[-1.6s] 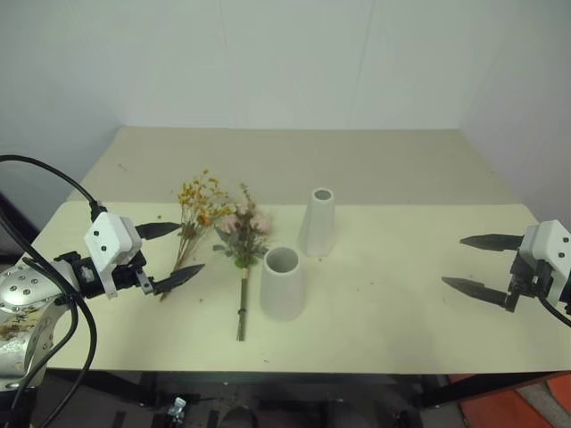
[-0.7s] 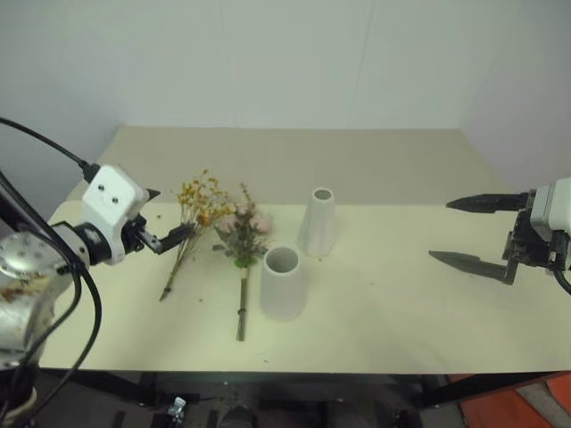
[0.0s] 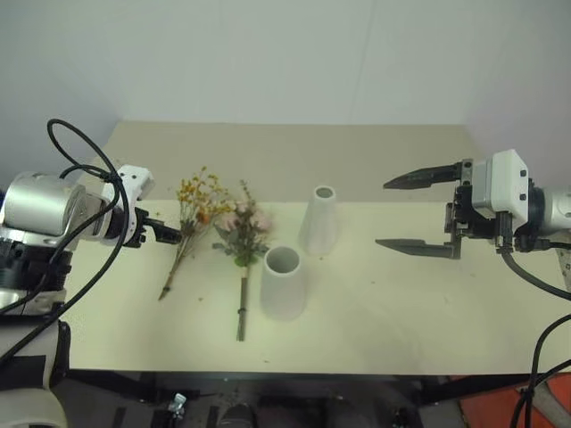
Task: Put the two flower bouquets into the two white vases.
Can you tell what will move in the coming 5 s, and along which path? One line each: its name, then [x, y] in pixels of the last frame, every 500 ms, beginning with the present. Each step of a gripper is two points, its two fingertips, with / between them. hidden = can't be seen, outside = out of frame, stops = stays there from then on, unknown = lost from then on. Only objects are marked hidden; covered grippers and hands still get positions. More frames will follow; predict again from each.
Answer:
yellow flower bouquet: [196, 217] [196, 217] [196, 217] [197, 215] [186, 171] [145, 50] [173, 40] [251, 57] [296, 68] [309, 77] [316, 94]
left gripper: [153, 218]/[183, 238] [164, 223]/[191, 244] [174, 228]/[197, 248] [180, 232]/[198, 245] [181, 198]/[187, 203] [165, 80]/[170, 83] [211, 65]/[216, 66] [286, 86]/[290, 88] [322, 101]/[326, 103] [326, 111]/[329, 114] [328, 133]/[332, 135]
right gripper: [383, 186]/[375, 241] [382, 197]/[374, 249] [382, 205]/[374, 255] [384, 203]/[375, 253] [385, 202]/[376, 252] [393, 198]/[380, 245] [409, 201]/[388, 245] [423, 205]/[396, 248] [427, 204]/[399, 246] [432, 202]/[401, 243] [435, 201]/[403, 240]

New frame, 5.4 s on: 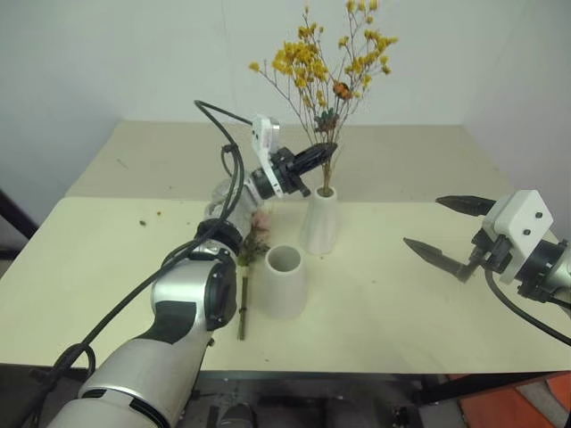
yellow flower bouquet: [326, 103] [329, 127] [331, 138] [333, 149] [334, 152] stops
pink rose bouquet: [243, 243] [243, 243] [243, 243] [243, 243] [243, 243] [243, 243] [243, 243] [245, 243] [249, 243] [234, 191] [202, 105]
left gripper: [334, 143]/[338, 145] [333, 149]/[346, 161] [308, 146]/[322, 165] [282, 142]/[298, 168] [229, 160]/[257, 176] [223, 210]/[250, 228] [235, 236]/[261, 254] [242, 244]/[265, 260] [248, 252]/[259, 261] [239, 207]/[246, 213] [218, 127]/[224, 132]
right gripper: [435, 201]/[403, 238] [435, 202]/[403, 239] [433, 201]/[402, 238] [430, 201]/[401, 237] [426, 203]/[401, 243] [405, 204]/[396, 251] [396, 213]/[390, 258] [402, 211]/[390, 254] [402, 211]/[388, 253] [405, 207]/[391, 249] [410, 202]/[397, 246]

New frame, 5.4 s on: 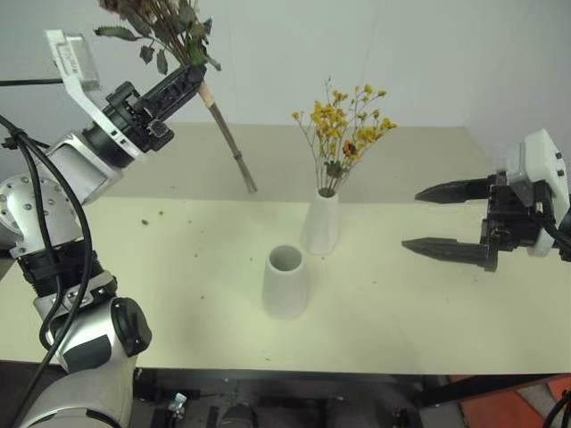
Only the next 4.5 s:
pink rose bouquet: [177, 36] [211, 49] [240, 68] [260, 91] [283, 118] [285, 148] [296, 215] [310, 236] stops
left gripper: [201, 63]/[206, 68] [227, 95]/[234, 102] [247, 121]/[254, 130] [263, 141]/[269, 151] [277, 181]/[281, 190] [277, 209]/[280, 219] [258, 206]/[265, 241] [228, 202]/[231, 236] [191, 209]/[201, 246] [180, 206]/[198, 242]
right gripper: [414, 198]/[401, 243] [399, 224]/[391, 271] [397, 229]/[390, 276] [394, 231]/[388, 277] [394, 230]/[387, 276] [397, 228]/[389, 274] [400, 228]/[391, 272] [405, 230]/[394, 272] [448, 231]/[436, 273] [471, 228]/[455, 269]

